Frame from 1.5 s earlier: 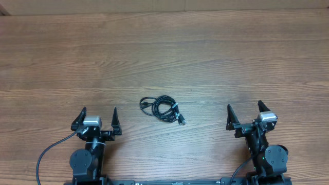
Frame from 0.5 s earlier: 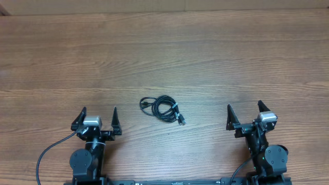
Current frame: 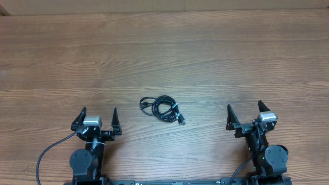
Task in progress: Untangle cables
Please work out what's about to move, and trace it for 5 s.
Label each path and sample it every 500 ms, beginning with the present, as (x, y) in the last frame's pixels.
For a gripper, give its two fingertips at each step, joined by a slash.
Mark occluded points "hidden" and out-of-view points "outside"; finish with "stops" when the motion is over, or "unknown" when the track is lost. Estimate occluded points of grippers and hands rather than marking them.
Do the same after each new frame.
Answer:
robot's left gripper: (87, 108)/(114, 108) (87, 108)/(114, 108) (86, 108)/(114, 108) (87, 109)/(114, 108) (88, 109)/(114, 107) (91, 94)/(117, 93) (119, 81)/(143, 88) (127, 91)/(149, 98) (141, 88)/(159, 97) (152, 102)/(160, 108) (155, 98)/(162, 103)
robot's right gripper: (231, 106)/(258, 102) (231, 106)/(258, 102) (231, 106)/(258, 102) (231, 105)/(258, 102) (231, 105)/(258, 102) (233, 107)/(259, 107) (233, 100)/(259, 102) (227, 95)/(253, 98) (226, 94)/(251, 96) stops

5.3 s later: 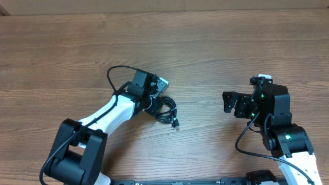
tangled black cable bundle: (164, 110) (166, 108) (184, 98) (197, 95) (196, 95) (196, 95) (199, 93) stops
robot's left gripper: (154, 100)/(162, 105) (161, 100)/(161, 100) (183, 76)/(183, 76) (194, 84)/(194, 84) (195, 84)/(195, 84) (195, 84)/(195, 84) (199, 83)/(199, 83) (200, 82)/(200, 82) (196, 79)/(196, 79) (196, 79)/(197, 79) (198, 81)/(198, 81)
robot's right gripper: (225, 94)/(250, 97) (225, 94)/(250, 97) (220, 94)/(241, 94) (206, 98)/(214, 98) (211, 97)/(220, 99) (202, 97)/(211, 98) (203, 98)/(209, 98) (209, 100)/(217, 102) (205, 98)/(212, 100) (206, 96)/(212, 98) (209, 95)/(211, 96)

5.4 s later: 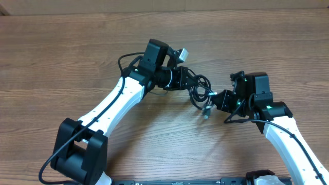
tangled black cable bundle: (200, 92) (221, 102) (222, 102) (222, 102) (222, 102) (223, 102) (219, 102) (208, 98) (200, 95) (192, 92) (191, 91)
robot's left gripper: (196, 82)/(196, 82) (182, 76)/(182, 76) (179, 78)/(190, 81) (182, 71)/(197, 81) (195, 78)/(210, 91) (209, 91)/(219, 102) (211, 97)/(211, 97) (188, 78)/(191, 80) (187, 86)/(198, 92) (186, 84)/(195, 88) (177, 79)/(189, 84)
robot's right gripper: (216, 100)/(216, 100) (236, 108)/(237, 108) (225, 103)/(231, 106) (237, 102)/(249, 110) (257, 100)/(271, 113) (257, 101)/(271, 114) (256, 100)/(272, 115) (241, 95)/(258, 107) (237, 96)/(255, 107) stops

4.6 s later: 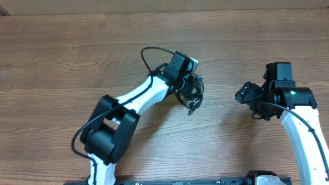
tangled black cable bundle: (191, 91) (191, 91) (191, 91) (191, 92) (195, 89) (203, 85) (211, 89) (211, 91) (211, 92) stops
robot's left gripper: (183, 81)/(193, 87) (177, 80)/(189, 85) (176, 81)/(189, 87) (179, 85)/(188, 89) (190, 81)/(190, 81) (204, 78)/(204, 78) (211, 83)/(211, 83) stops
robot's right gripper: (237, 96)/(255, 107) (237, 96)/(255, 108) (237, 97)/(255, 109) (237, 98)/(255, 110) (237, 97)/(255, 109) (225, 90)/(243, 99) (216, 93)/(231, 100) (219, 93)/(226, 96) (221, 98)/(223, 99) (217, 100)/(219, 102) (219, 102)/(219, 102)

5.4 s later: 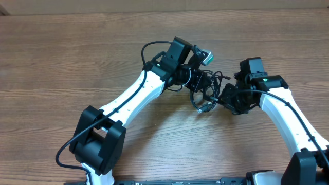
tangled black cable bundle: (207, 90) (208, 90) (210, 83) (210, 88) (199, 88) (188, 91) (192, 101) (192, 106) (191, 107) (189, 107) (188, 108)
robot's left gripper: (211, 83)/(211, 83) (211, 82)/(211, 82) (213, 79)/(213, 79) (197, 79)/(198, 79) (170, 73)/(170, 73) (164, 71)/(164, 71) (158, 71)/(171, 74) (163, 74)/(178, 77) (185, 82)/(199, 86) (189, 97)/(197, 100) (175, 95)/(184, 98)
robot's right gripper: (217, 102)/(224, 105) (211, 96)/(217, 99) (214, 97)/(216, 98) (225, 107)/(225, 107) (235, 108)/(235, 108) (208, 106)/(208, 106) (221, 104)/(225, 105) (224, 102)/(233, 105) (224, 101)/(235, 106) stops

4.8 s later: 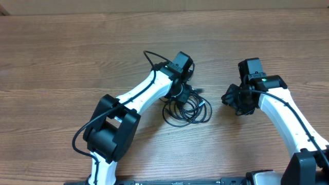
tangled black cable bundle: (188, 108) (188, 108) (188, 108) (186, 101) (191, 90) (200, 92) (209, 94) (188, 93) (170, 93) (172, 95) (178, 97)
robot's left gripper: (177, 97)/(186, 99) (175, 95)/(184, 98) (178, 99)/(179, 99) (185, 85)/(185, 85) (202, 79)/(202, 79) (199, 73)/(199, 73) (174, 73)/(174, 73) (119, 58)/(119, 58) (74, 53)/(74, 53) (75, 53)/(87, 45) (126, 53)/(142, 53)
robot's right gripper: (225, 101)/(235, 107) (223, 101)/(236, 107) (223, 101)/(236, 108) (213, 98)/(227, 103) (210, 95)/(224, 99) (225, 97)/(225, 97) (229, 99)/(229, 99) (232, 102)/(233, 103) stops

